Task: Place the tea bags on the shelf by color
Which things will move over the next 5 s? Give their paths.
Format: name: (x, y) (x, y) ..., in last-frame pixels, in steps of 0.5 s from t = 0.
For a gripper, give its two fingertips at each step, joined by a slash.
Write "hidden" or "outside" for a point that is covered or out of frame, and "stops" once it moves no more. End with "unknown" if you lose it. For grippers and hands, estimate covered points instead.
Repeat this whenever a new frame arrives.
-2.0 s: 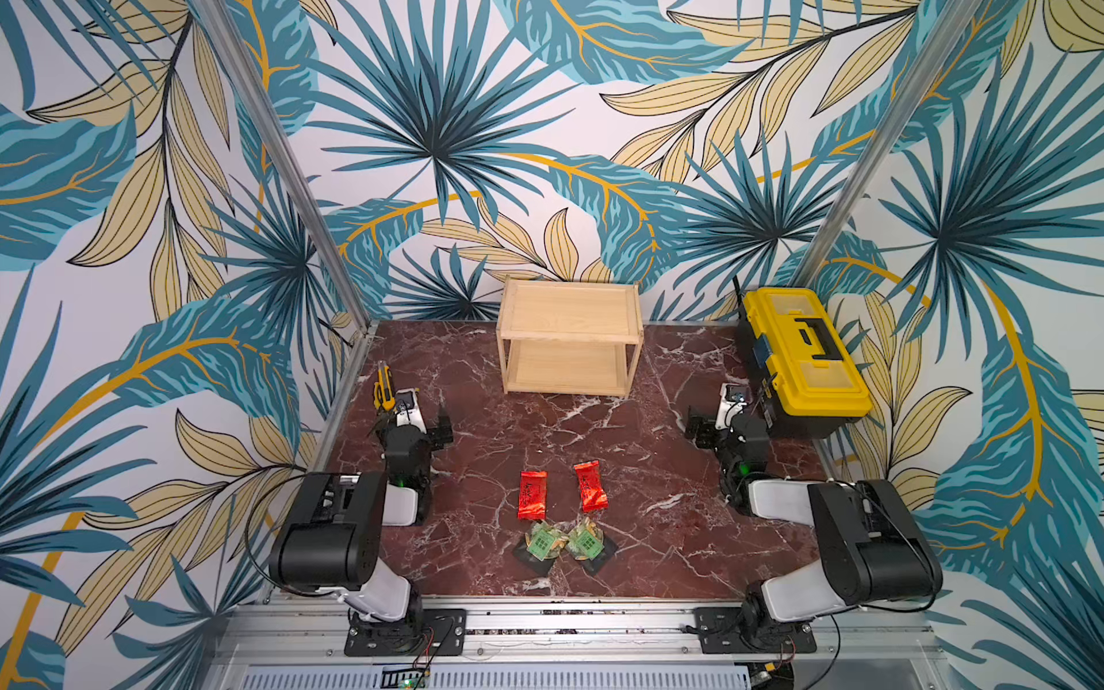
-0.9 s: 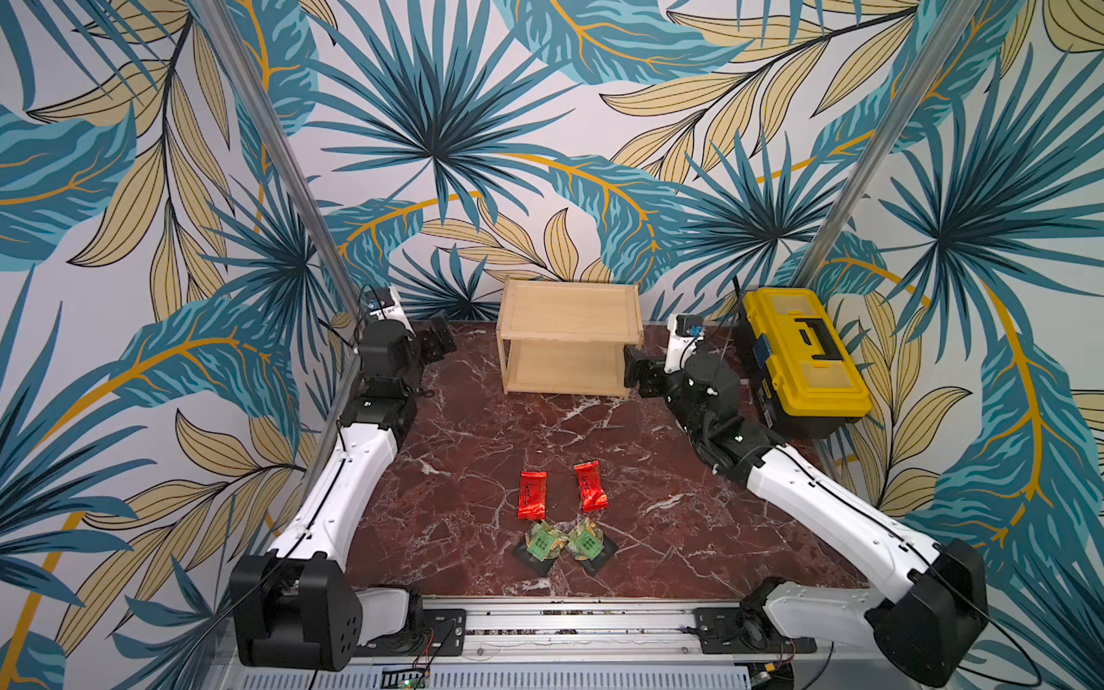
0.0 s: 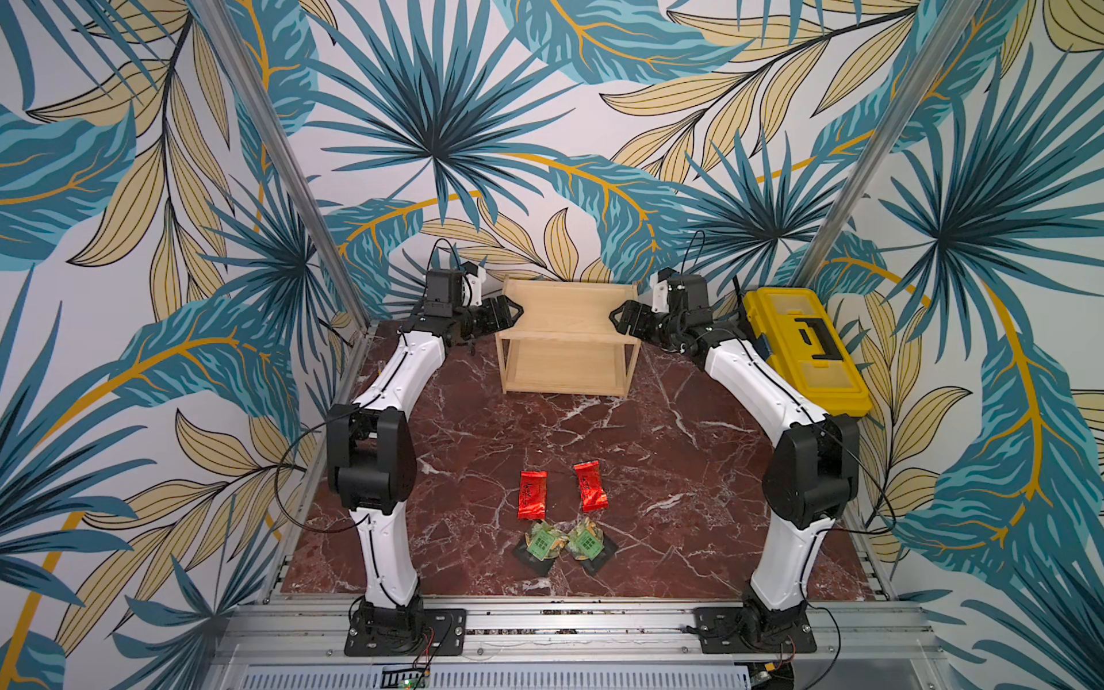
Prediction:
wooden shelf: (569, 338) (568, 343) (561, 351) (554, 358) stops
red tea bag: (590, 486) (590, 486) (590, 486) (590, 486) (590, 486) (590, 486) hidden hidden hidden hidden (605, 369)
left gripper: (518, 307)/(523, 312) (521, 324)/(524, 329) (515, 335)/(519, 341) (509, 346)/(513, 353) (485, 335)/(494, 359) (478, 357)/(483, 387) stops
right gripper: (609, 319)/(611, 312) (607, 321)/(609, 316) (602, 331)/(604, 326) (597, 341)/(599, 336) (629, 359)/(631, 332) (586, 487)/(612, 482) (573, 497)/(606, 493) (578, 494)/(596, 490) (581, 493)/(591, 491) (585, 488)/(594, 487) (598, 423)/(607, 421)

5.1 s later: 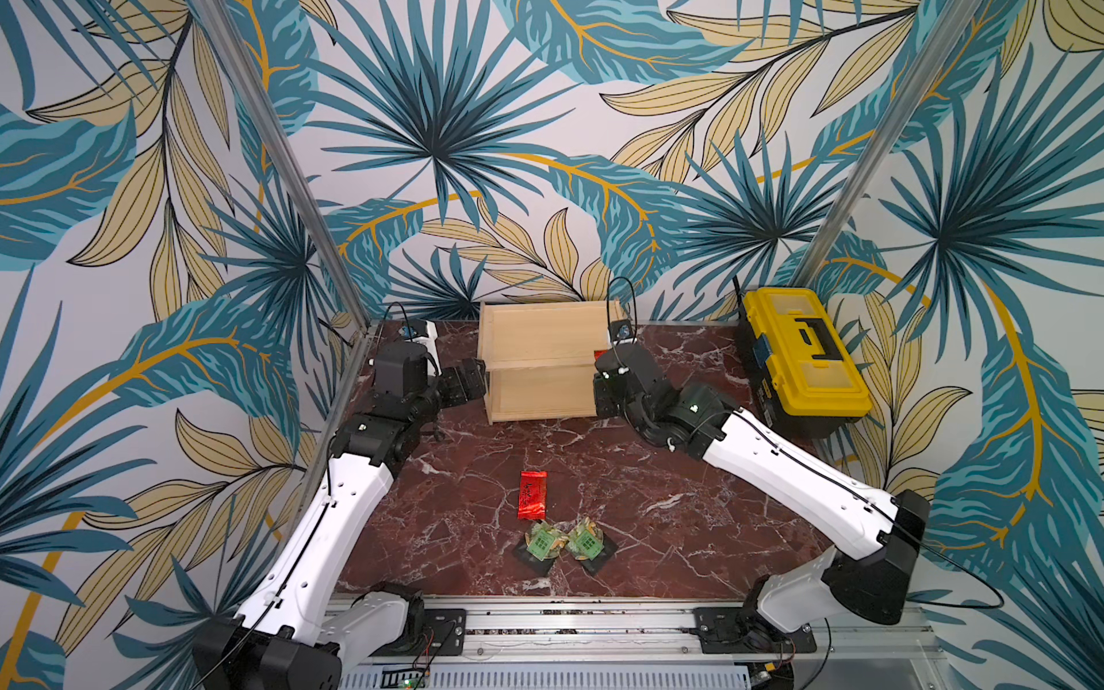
red tea bag: (605, 369) hidden hidden hidden hidden (595, 335) stops
left gripper: (481, 362)/(486, 393) (482, 360)/(488, 391) (483, 358)/(488, 389) (483, 357)/(488, 388) (493, 364)/(496, 397) (511, 418)/(524, 442) (519, 487)/(551, 492) (522, 496)/(552, 500) (525, 500)/(550, 503) stops
right gripper: (602, 400)/(611, 398) (591, 367)/(600, 365) (587, 353)/(596, 351) (585, 352)/(602, 349) (584, 359)/(614, 355) (604, 421)/(634, 415) (623, 496)/(653, 487) stops

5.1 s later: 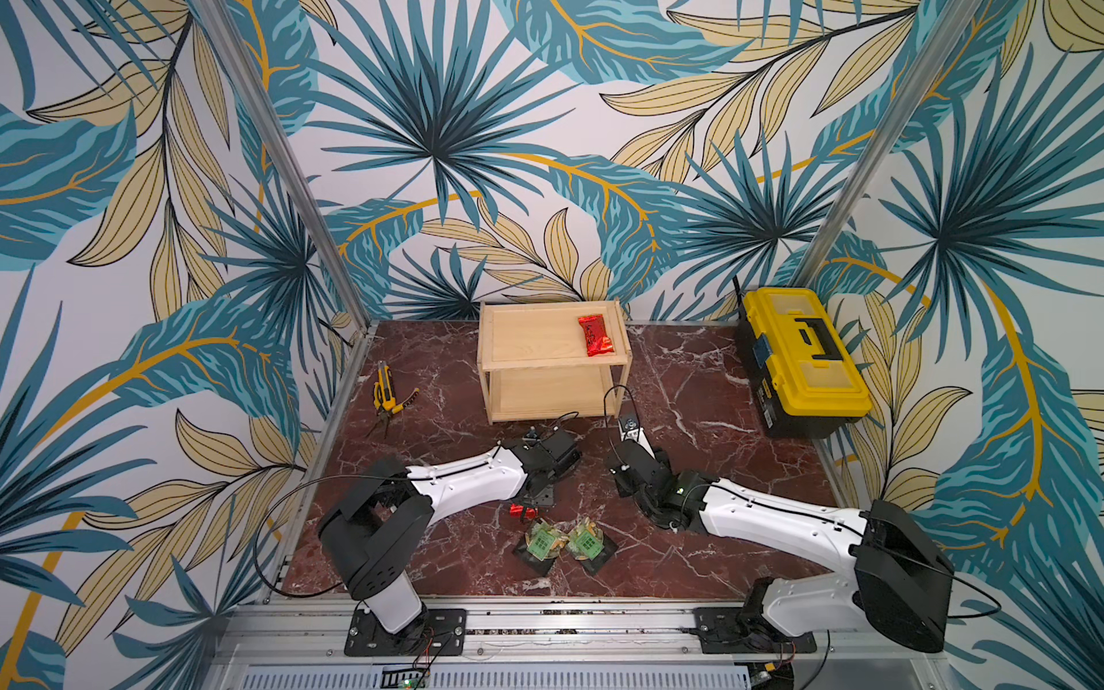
red tea bag: (526, 492) (520, 428) (515, 365) (514, 338) hidden (514, 335) stops
green tea bag: (542, 547) (542, 547) (542, 547) (542, 547) (542, 547) (542, 547) (542, 547) (542, 547) (542, 532) (542, 517) (542, 512)
left gripper: (533, 500)/(542, 502) (527, 436)/(536, 438) (522, 372)/(530, 374) (521, 346)/(531, 347) (515, 345)/(536, 347) (512, 353)/(532, 371) (511, 405)/(511, 443) (496, 455)/(500, 490) (500, 471)/(507, 501) (516, 486)/(521, 512) (530, 502)/(533, 525)
right gripper: (619, 493)/(649, 483) (616, 488)/(646, 477) (614, 482)/(644, 470) (612, 480)/(643, 467) (612, 482)/(643, 470) (594, 513)/(623, 496) (556, 555)/(583, 536) (544, 557)/(574, 542) (547, 541)/(578, 524) (555, 527)/(573, 508) (564, 523)/(565, 505)

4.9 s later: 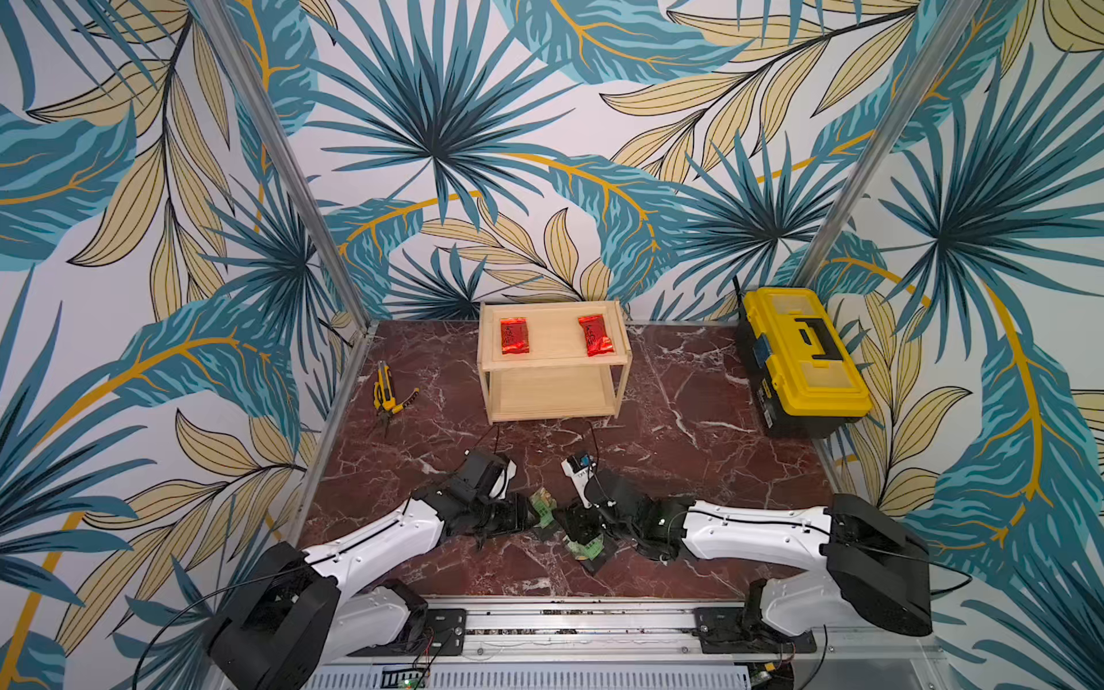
green tea bag: (542, 512) (543, 512) (547, 512) (545, 512) (545, 512) (548, 511) (550, 507) (551, 475) (542, 464) stops
left gripper: (530, 502)/(533, 524) (530, 504)/(535, 526) (535, 493)/(540, 516) (530, 493)/(533, 516) (531, 497)/(535, 517) (534, 499)/(537, 517) (532, 490)/(536, 506) (526, 463)/(526, 476) (539, 453)/(541, 458) (536, 459)/(538, 463) (535, 462)/(536, 466)
right gripper: (561, 523)/(562, 505) (573, 523)/(573, 504) (566, 516)/(568, 500) (561, 513)/(563, 499) (557, 508)/(559, 500) (552, 508)/(554, 503) (552, 505)/(553, 500) (557, 474)/(559, 469) (549, 464)/(550, 459) stops

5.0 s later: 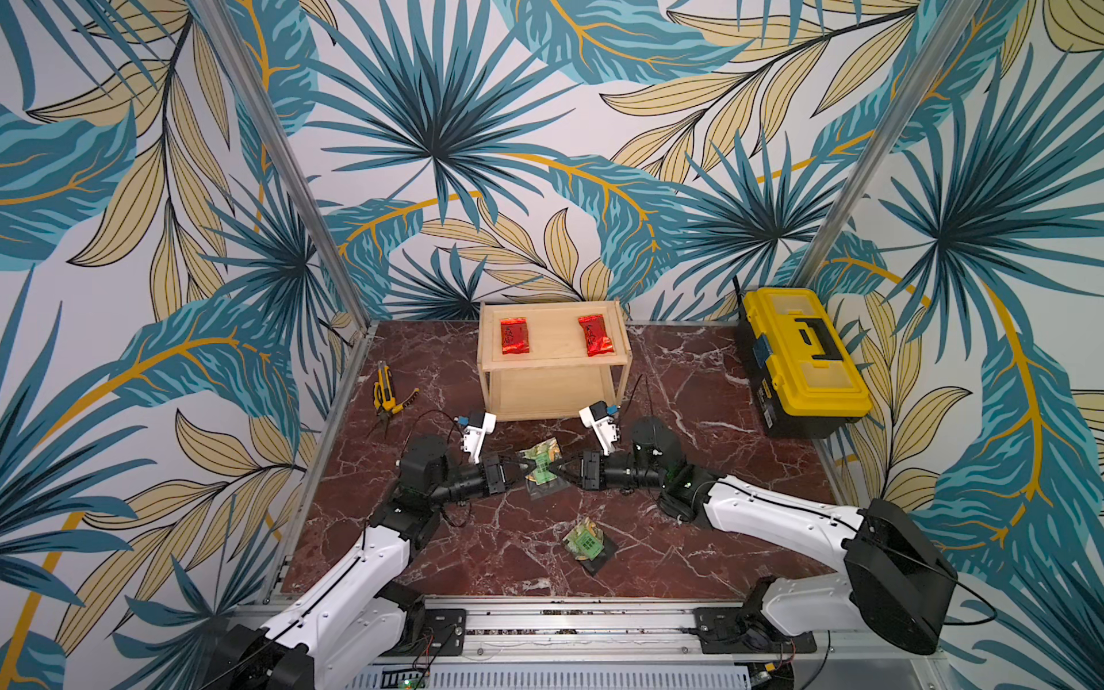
green tea bag: (545, 466) (541, 459) (541, 455) (546, 438) (529, 414) (516, 400) stops
left gripper: (535, 462)/(536, 466) (531, 455)/(532, 460) (522, 447)/(526, 458) (504, 420)/(511, 440) (479, 401)/(487, 429) (463, 393)/(473, 424) stops
right gripper: (549, 467)/(550, 462) (553, 467)/(554, 462) (555, 466)/(556, 460) (558, 450)/(560, 445) (536, 428)/(539, 423) (521, 417)/(526, 413) (521, 416)/(526, 412) (522, 416)/(527, 412) (523, 417)/(528, 412) (529, 408)/(535, 403) (528, 404)/(533, 399)

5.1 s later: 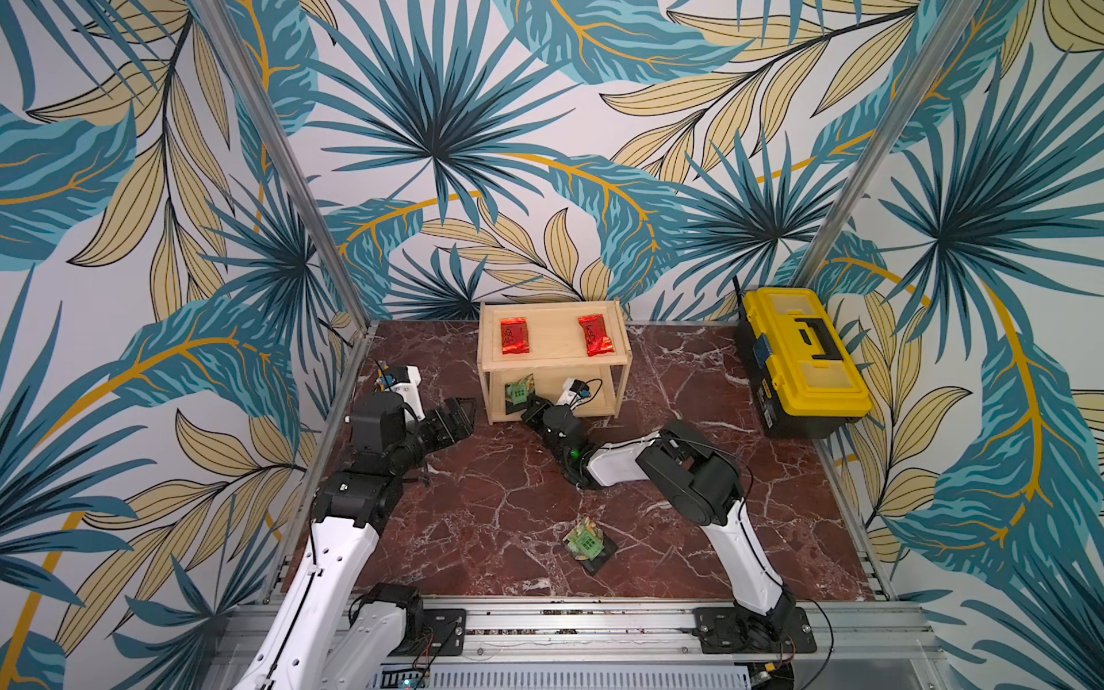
left gripper: (466, 398)/(474, 430) (465, 398)/(473, 430) (464, 398)/(473, 430) (464, 398)/(473, 430) (464, 398)/(473, 430) (464, 398)/(473, 430) (467, 404)/(475, 437) (490, 437)/(493, 469) (533, 485)/(533, 512) stops
right gripper: (526, 404)/(531, 398) (522, 403)/(527, 397) (517, 405)/(524, 398) (515, 409)/(526, 398) (514, 411)/(528, 396) (518, 414)/(532, 397) (524, 427)/(539, 408) (539, 481)/(555, 462) (580, 555)/(597, 530) (586, 558)/(600, 539) (585, 557)/(597, 543)

